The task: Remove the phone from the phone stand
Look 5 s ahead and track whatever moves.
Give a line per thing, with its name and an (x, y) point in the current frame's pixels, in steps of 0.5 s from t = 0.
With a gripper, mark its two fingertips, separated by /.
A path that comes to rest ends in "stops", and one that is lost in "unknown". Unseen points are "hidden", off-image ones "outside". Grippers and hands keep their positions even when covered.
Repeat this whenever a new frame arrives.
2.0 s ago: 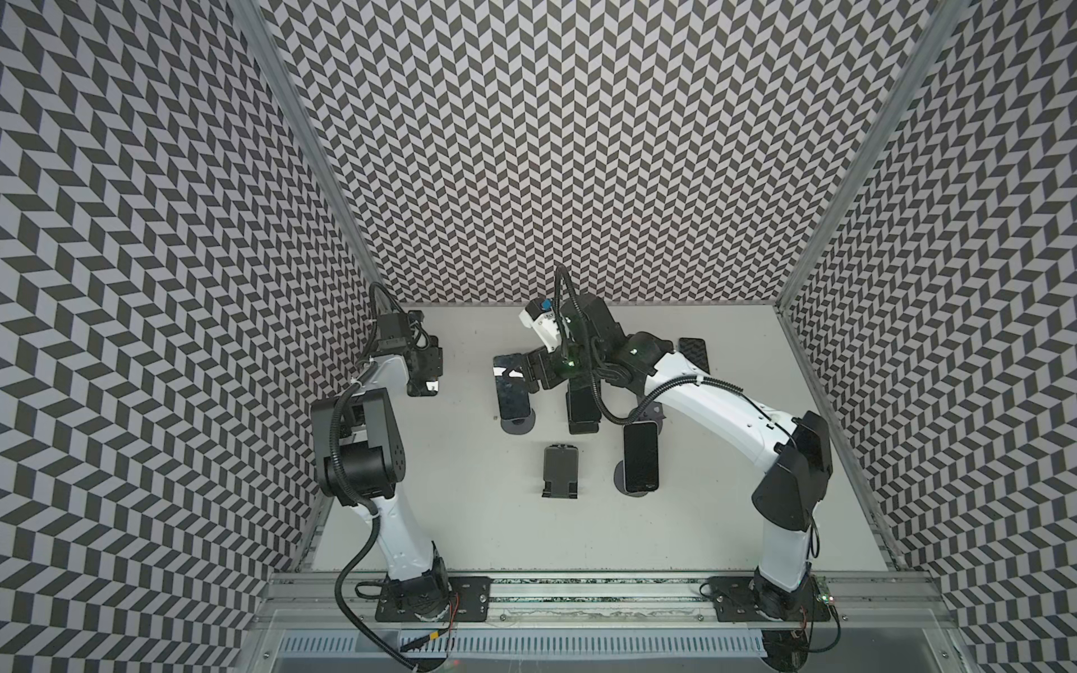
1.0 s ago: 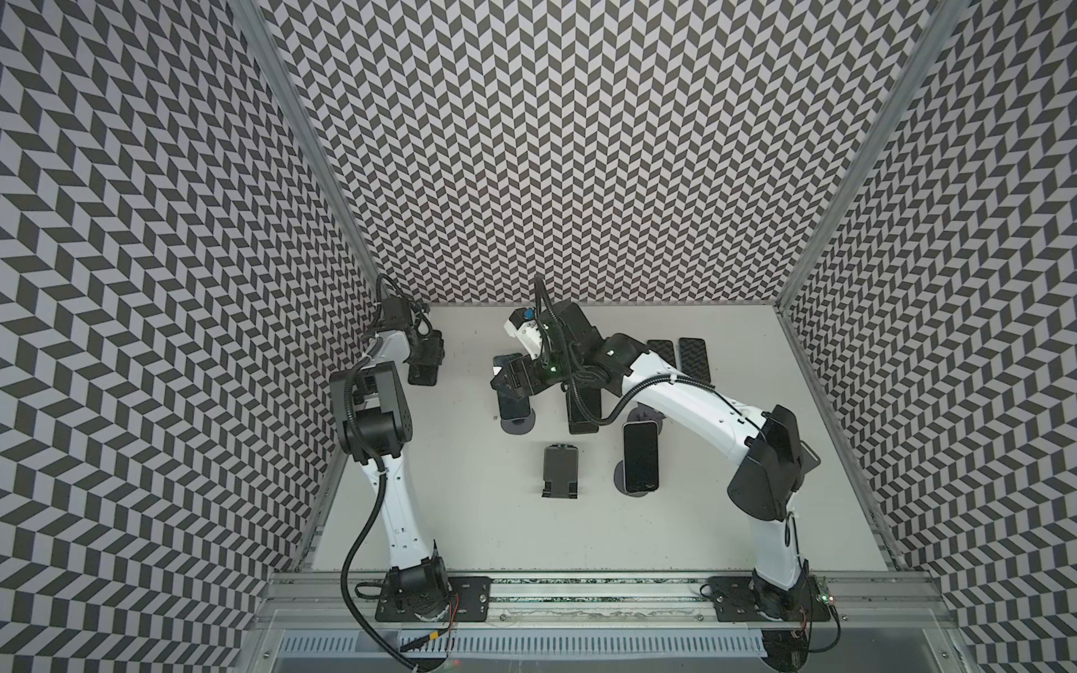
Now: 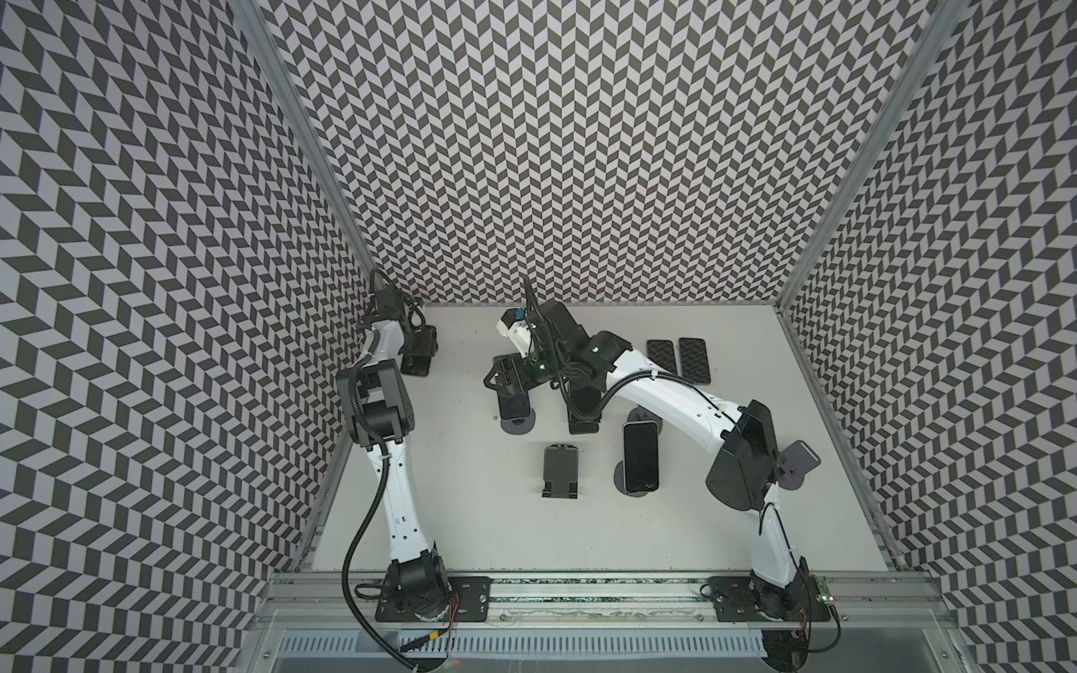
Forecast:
robot's left gripper: (412, 346)/(435, 347) (408, 348)/(434, 349) (405, 347)/(434, 348) (385, 325)/(421, 324) (362, 313)/(405, 306) (426, 321)/(469, 319) (498, 373)/(540, 377) (525, 418)/(566, 423) (533, 449)/(574, 454) (537, 458)/(579, 463) (537, 456)/(580, 462)
robot's right gripper: (485, 383)/(510, 373) (488, 383)/(513, 374) (488, 384)/(514, 374) (488, 383)/(516, 371) (508, 369)/(539, 355) (543, 398)/(573, 384) (563, 386)/(596, 372) (566, 402)/(598, 391) (589, 411)/(621, 404) (595, 419)/(628, 413) (593, 420)/(627, 414)

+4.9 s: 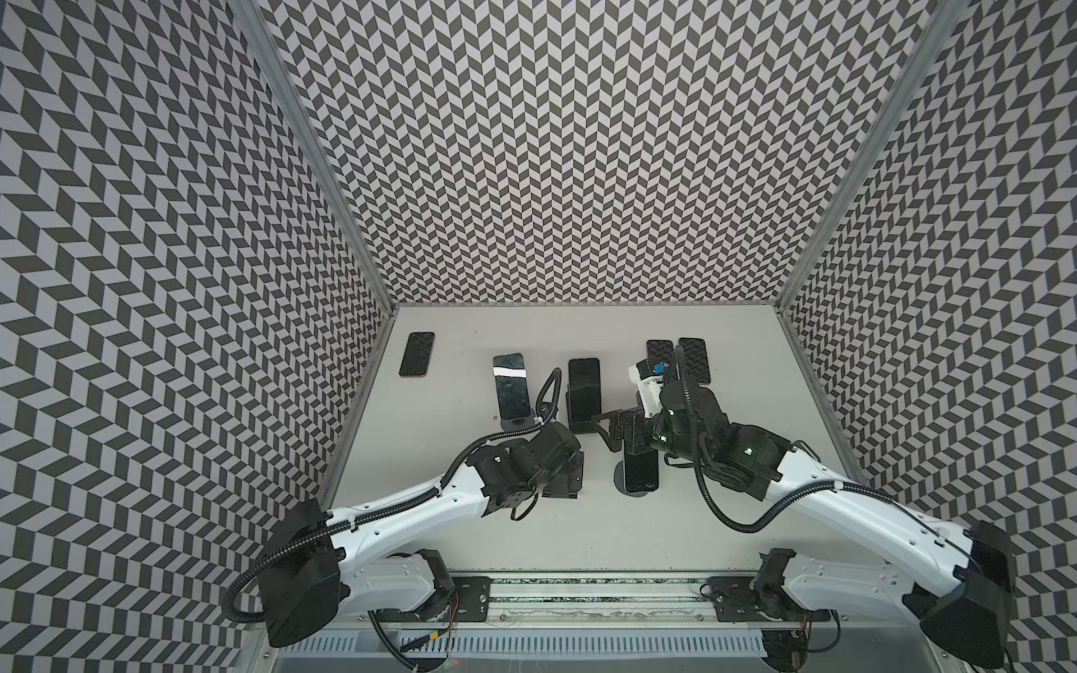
black phone stand: (560, 471) (560, 471) (560, 471) (560, 471) (559, 472) (559, 473) (548, 473) (518, 467) (491, 459) (476, 452) (459, 444)
robot's left gripper: (535, 457)/(579, 463) (542, 456)/(584, 462) (543, 457)/(582, 464) (545, 457)/(580, 463) (546, 457)/(578, 463) (548, 457)/(578, 463) (535, 459)/(565, 462) (505, 456)/(535, 456) (473, 449)/(502, 445) (455, 445)/(484, 437) (442, 437)/(470, 427)

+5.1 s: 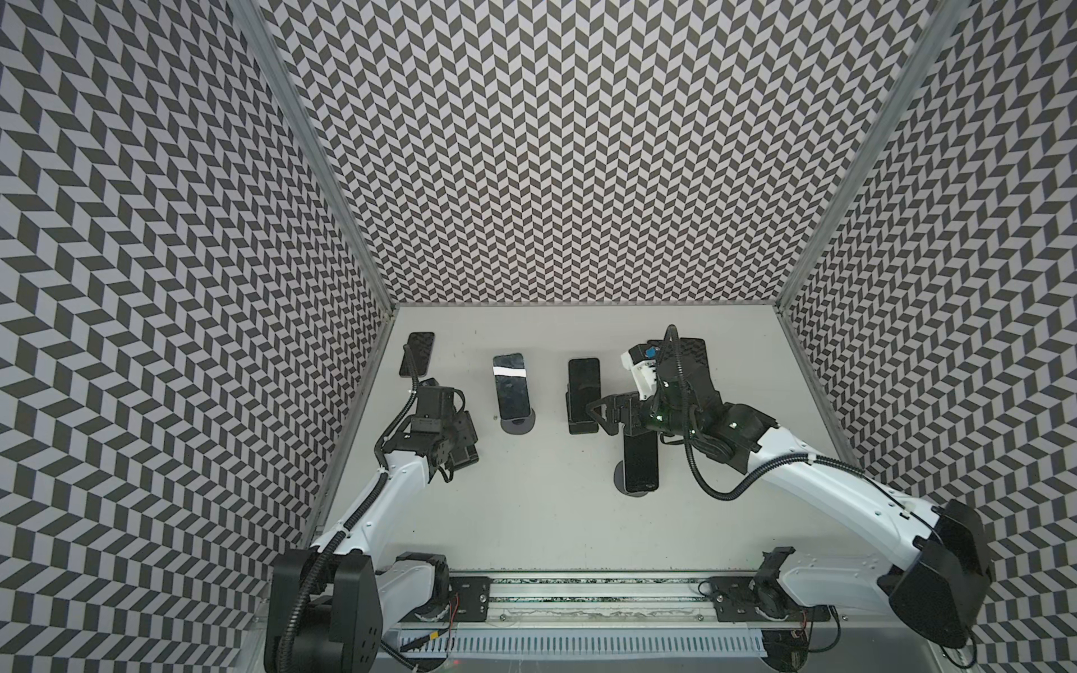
robot's left gripper: (439, 435)/(467, 425) (430, 435)/(457, 424) (419, 432)/(447, 421) (416, 435)/(450, 420) (409, 425)/(450, 406) (400, 410)/(442, 388) (440, 366)/(485, 355) (481, 370)/(523, 368) stops
robot's right gripper: (588, 408)/(620, 402) (595, 401)/(626, 396) (598, 393)/(628, 388) (598, 391)/(628, 384) (599, 390)/(630, 383) (600, 383)/(631, 374) (596, 384)/(624, 376) (576, 380)/(604, 372) (565, 354)/(595, 346) stops

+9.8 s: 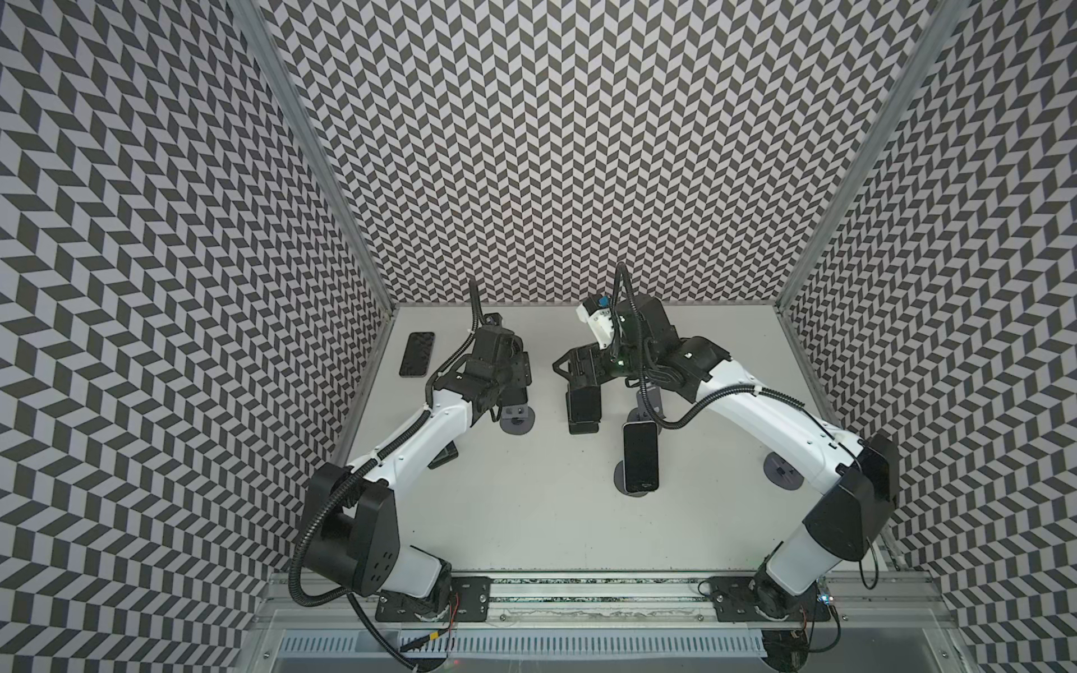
glossy dark blue phone: (508, 372) (508, 370) (496, 362) (479, 356) (470, 354) (472, 354) (471, 353) (465, 351) (459, 349) (453, 354) (447, 362)
robot's left gripper: (495, 364)/(525, 361) (496, 361)/(526, 361) (482, 351)/(513, 353) (455, 341)/(486, 341) (455, 346)/(484, 347) (461, 343)/(490, 344) (452, 337)/(480, 338) (448, 345)/(475, 345) (447, 338)/(473, 339) (445, 348)/(472, 348) (434, 355)/(461, 355)
robot's right gripper: (553, 367)/(582, 358) (548, 368)/(576, 359) (537, 358)/(564, 349) (534, 355)/(560, 346) (512, 360)/(538, 349) (503, 353)/(530, 343) (502, 354)/(530, 343) (498, 365)/(523, 356) (490, 370)/(515, 362) (483, 362)/(507, 356) (490, 360)/(512, 355)

